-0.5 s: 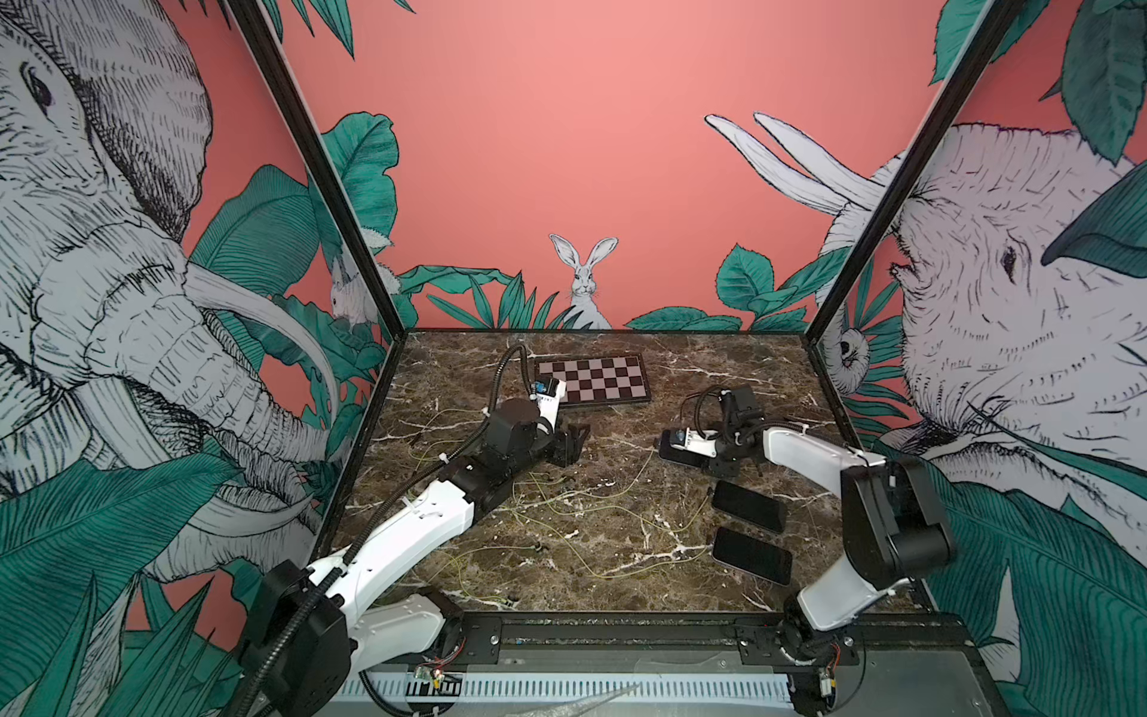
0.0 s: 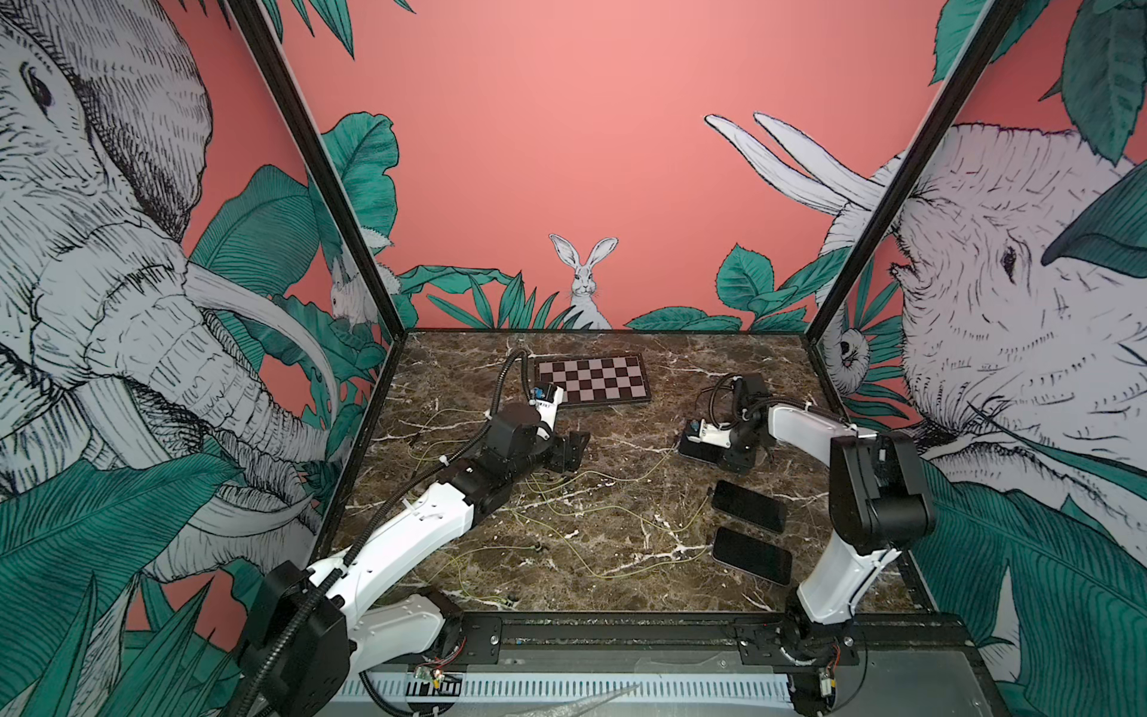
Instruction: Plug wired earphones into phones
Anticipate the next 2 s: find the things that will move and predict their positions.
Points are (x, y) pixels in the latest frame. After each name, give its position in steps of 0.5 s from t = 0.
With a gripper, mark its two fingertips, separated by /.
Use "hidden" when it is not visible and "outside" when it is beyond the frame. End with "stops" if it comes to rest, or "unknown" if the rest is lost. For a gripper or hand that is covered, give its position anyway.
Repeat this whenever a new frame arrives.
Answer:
left gripper: (586, 437)/(575, 466) (547, 418)/(543, 441) (463, 429)/(505, 436) (431, 439)/(490, 439) (427, 442)/(487, 441)
right gripper: (683, 445)/(692, 425) (704, 402)/(713, 389) (734, 436)/(771, 430) (740, 454)/(791, 448) (739, 451)/(792, 447)

